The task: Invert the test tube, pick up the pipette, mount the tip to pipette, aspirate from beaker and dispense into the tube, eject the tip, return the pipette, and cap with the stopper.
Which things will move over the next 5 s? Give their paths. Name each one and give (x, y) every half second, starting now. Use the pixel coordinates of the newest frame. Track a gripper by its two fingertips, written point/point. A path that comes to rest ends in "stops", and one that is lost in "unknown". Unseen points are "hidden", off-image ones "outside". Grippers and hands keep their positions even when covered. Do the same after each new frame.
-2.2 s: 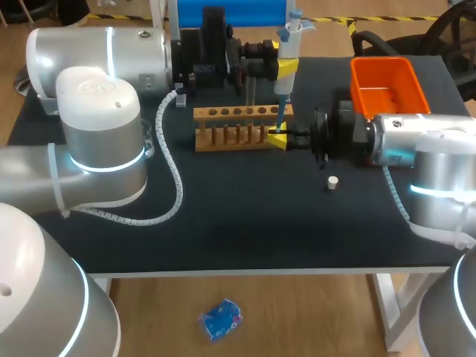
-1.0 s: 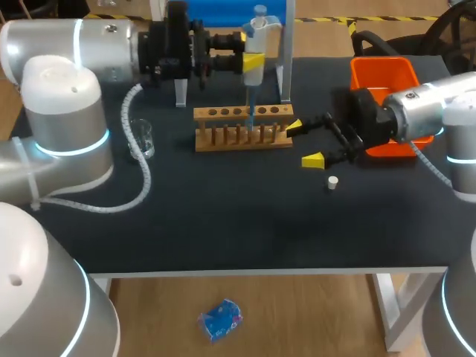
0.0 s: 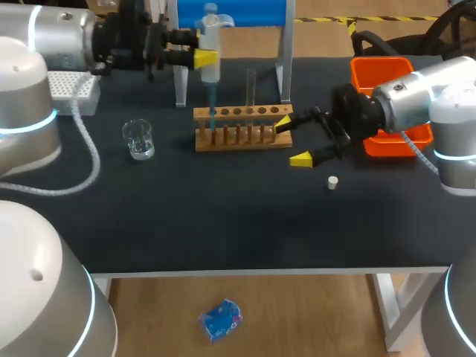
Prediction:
white pipette with blue tip: (211, 60) (161, 54) (153, 54) (140, 54) (125, 54) (119, 54) (120, 54) (121, 56) (121, 58) (122, 66) (126, 76)
robot's left gripper: (218, 43)/(217, 53) (163, 36)/(160, 45) (159, 35)/(156, 45) (139, 31)/(136, 39) (127, 36)/(123, 44) (125, 36)/(121, 44) (124, 36)/(121, 44) (127, 37)/(123, 45) (127, 39)/(124, 47) (127, 49)/(124, 57) (132, 59)/(128, 66)
robot's right gripper: (288, 162)/(273, 133) (247, 165)/(239, 131) (244, 168)/(238, 133) (216, 166)/(219, 134) (191, 165)/(199, 134) (172, 166)/(182, 137) (158, 166)/(169, 137) (151, 166)/(163, 137) stops

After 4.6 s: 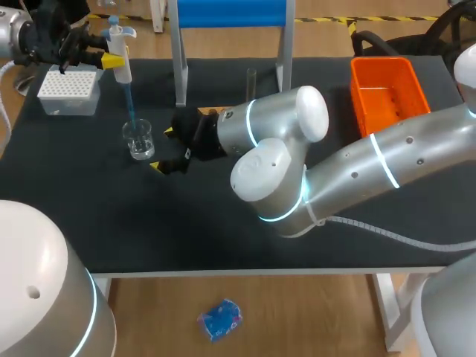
white pipette with blue tip: (122, 68) (127, 77) (128, 84) (130, 91) (130, 93) stops
robot's left gripper: (128, 51)/(124, 59) (132, 60)/(129, 67) (133, 67)/(130, 74) (134, 74)/(131, 81) (134, 77)/(131, 84) stops
robot's right gripper: (151, 166)/(163, 138) (151, 166)/(163, 138) (151, 166)/(163, 138) (151, 166)/(163, 138) (151, 166)/(163, 138) (151, 166)/(163, 138) (151, 166)/(163, 138) (151, 166)/(163, 138) (148, 159)/(161, 129) (154, 136)/(166, 105) (167, 105)/(176, 73)

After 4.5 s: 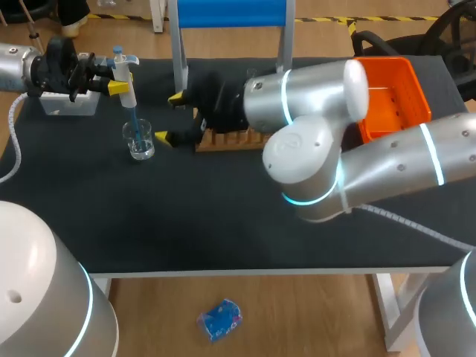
robot's right gripper: (154, 136)/(166, 105) (167, 105)/(176, 73) (174, 80)/(177, 51) (157, 59)/(157, 33) (153, 46)/(153, 41) (153, 43)/(153, 43) (147, 41)/(147, 41) (124, 39)/(124, 39) (114, 40)/(114, 40) (110, 40)/(110, 40) (110, 44)/(110, 44)

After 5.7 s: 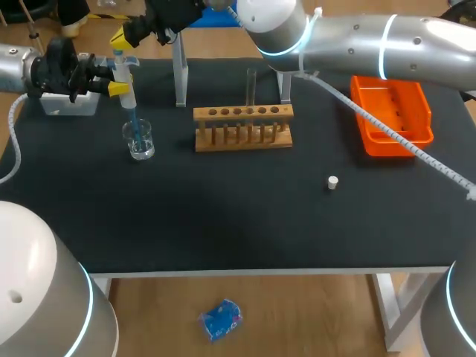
robot's right gripper: (111, 48)/(111, 48) (111, 52)/(111, 52) (112, 54)/(112, 54) (113, 57)/(113, 57) (115, 59)/(115, 58) (116, 59)/(116, 59) (117, 59)/(117, 59) (114, 56)/(114, 56) (110, 50)/(110, 50) (109, 34)/(109, 34) (139, 40)/(137, 28)

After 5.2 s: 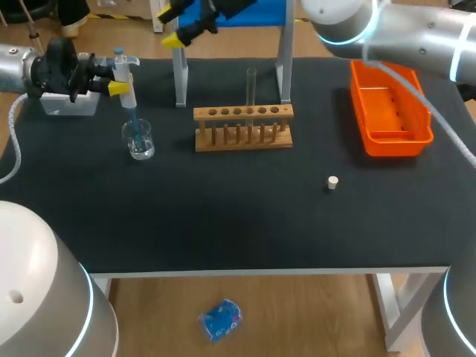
white pipette with blue tip: (128, 94) (128, 94) (128, 94) (128, 94) (128, 94) (128, 94) (128, 94) (128, 94) (128, 93) (128, 94) (126, 85)
robot's left gripper: (131, 77)/(129, 85) (131, 77)/(129, 85) (131, 77)/(129, 85) (131, 77)/(129, 85) (131, 77)/(129, 85) (131, 77)/(129, 85) (131, 77)/(129, 85) (131, 77)/(129, 85) (131, 76)/(128, 83) (131, 77)/(128, 85) (130, 65)/(127, 73)
robot's right gripper: (163, 45)/(159, 24) (209, 55)/(201, 25) (220, 56)/(213, 29) (274, 59)/(266, 32) (287, 81)/(279, 54) (282, 92)/(275, 65) (271, 99)/(266, 74) stops

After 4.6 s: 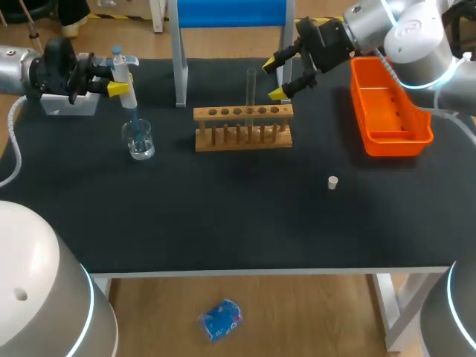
white pipette with blue tip: (128, 94) (125, 83) (124, 79) (122, 61) (118, 27) (112, 1) (150, 1) (192, 0) (232, 0) (250, 0) (255, 0)
robot's left gripper: (131, 77)/(128, 85) (129, 63)/(127, 71) (128, 60)/(125, 68) (127, 46)/(124, 54) (124, 5)/(121, 13) outside outside outside outside outside outside

